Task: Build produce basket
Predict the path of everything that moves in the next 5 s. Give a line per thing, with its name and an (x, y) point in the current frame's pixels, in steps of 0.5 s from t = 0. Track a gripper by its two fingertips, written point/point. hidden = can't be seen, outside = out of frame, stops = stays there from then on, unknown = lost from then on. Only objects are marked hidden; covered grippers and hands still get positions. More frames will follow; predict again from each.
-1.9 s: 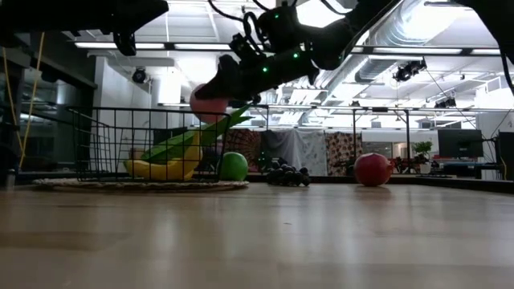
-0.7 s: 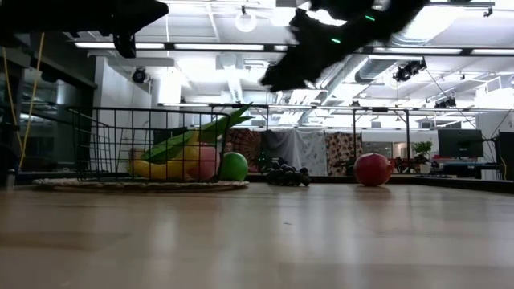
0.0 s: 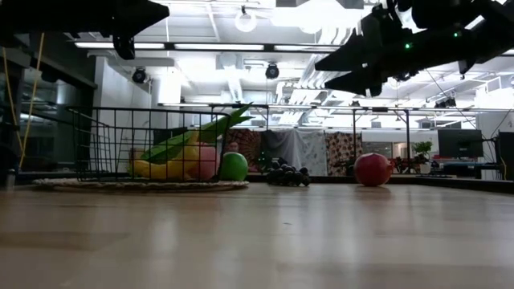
robot's right gripper: (315, 68)/(324, 87) (309, 140)/(328, 148) (302, 180)/(323, 177) (301, 180)/(316, 179) (310, 180)/(313, 179) (313, 170)/(313, 170) (308, 175)/(310, 174) (305, 174)/(314, 176) (303, 175)/(312, 178) (305, 181)/(313, 182) (302, 179)/(308, 180)

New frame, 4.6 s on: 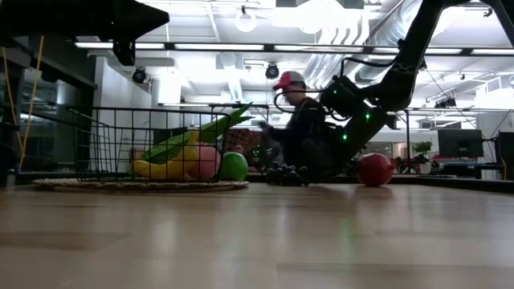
dark grape bunch: (287, 174) (288, 172) (290, 170) (288, 147) (288, 120) (304, 142) (330, 177) stops
robot's right gripper: (304, 183)/(313, 184) (302, 179)/(306, 180) (304, 179)/(304, 179) (298, 121)/(298, 121) (299, 62)/(299, 62) (299, 61)/(299, 61) (310, 86)/(310, 86) (364, 132)/(369, 139) (390, 162)/(400, 168) (367, 193)/(382, 195) (363, 192)/(376, 192)

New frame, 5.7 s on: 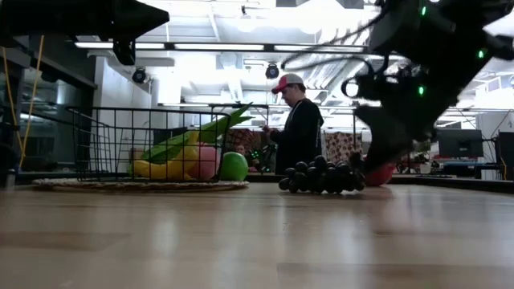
dark grape bunch: (324, 176) (327, 174) (319, 161) (311, 147) (293, 118) (273, 84) (240, 66) (204, 86) (212, 119) (198, 147) (180, 161)
yellow banana: (169, 165) (169, 165) (169, 165) (169, 165) (169, 165) (169, 165) (169, 165) (169, 165) (167, 165) (159, 165) (140, 157)
robot's right gripper: (365, 170)/(365, 170) (360, 136)/(360, 136) (360, 138)/(360, 138) (323, 99)/(323, 99) (310, 54)/(310, 54) (287, 20)/(287, 20) (242, 15)/(242, 15) (210, 35)/(210, 35) (221, 69)/(221, 69) (221, 67)/(225, 72) (263, 67)/(270, 71)

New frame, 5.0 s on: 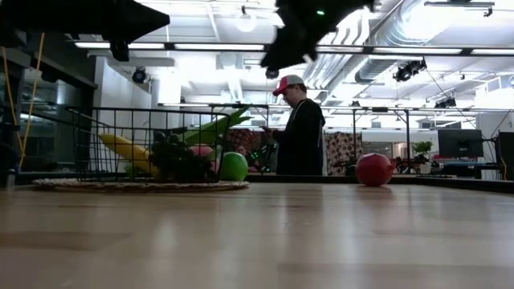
robot's left gripper: (169, 19)/(169, 19) (169, 17)/(169, 17) (169, 18)/(169, 18) (169, 18)/(169, 18) (169, 18)/(169, 18) (169, 18)/(169, 18) (169, 19)/(169, 19) (169, 19)/(169, 19) (169, 20)/(169, 14) (183, 25)/outside (190, 14)/outside
robot's right gripper: (263, 67)/(270, 71) (311, 49)/(315, 59) (318, 54)/(321, 64) (318, 54)/(321, 64) (318, 54)/(320, 64) (319, 52)/(321, 63) (334, 51)/(336, 62) (357, 45)/(358, 57) stops

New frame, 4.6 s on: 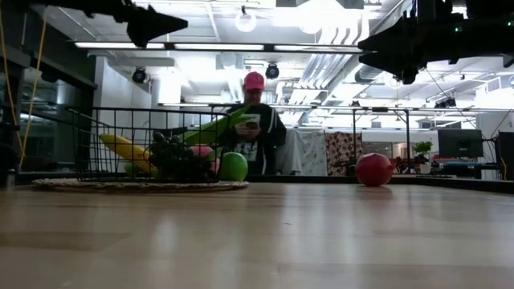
yellow starfruit: hidden hidden hidden hidden hidden hidden (59, 90) (211, 2) (206, 19) (180, 53) (150, 88)
robot's left gripper: (187, 23)/outside (183, 16)/outside (99, 21)/outside outside outside outside (77, 77)/(75, 77) outside (194, 20)/(194, 20) (174, 53)/(174, 53) (142, 82)/(143, 82)
robot's right gripper: (357, 47)/(358, 60) (357, 48)/(358, 61) (357, 48)/(358, 61) (357, 50)/(358, 62) (357, 51)/(358, 64) (357, 52)/(359, 64) (358, 53)/(359, 65) (358, 55)/(359, 67) (357, 56)/(358, 68) (358, 63)/(359, 75) (358, 63)/(359, 75)

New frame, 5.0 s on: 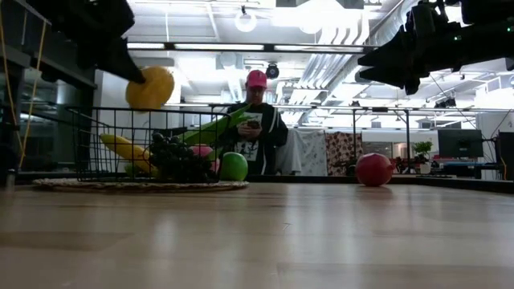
yellow starfruit: (150, 88) (138, 105) (138, 101) (121, 151) (118, 161) stops
robot's left gripper: (142, 82)/(143, 82) (131, 98)/(132, 97) (132, 93)/(132, 93) (122, 109)/(126, 108) (172, 32)/(176, 19) (182, 32)/(179, 15) stops
robot's right gripper: (358, 63)/(359, 75) (357, 64)/(360, 76) (357, 65)/(361, 77) (357, 65)/(361, 76) (357, 64)/(360, 76) (357, 60)/(359, 73) (357, 56)/(358, 69) (380, 27)/(371, 50) outside outside outside

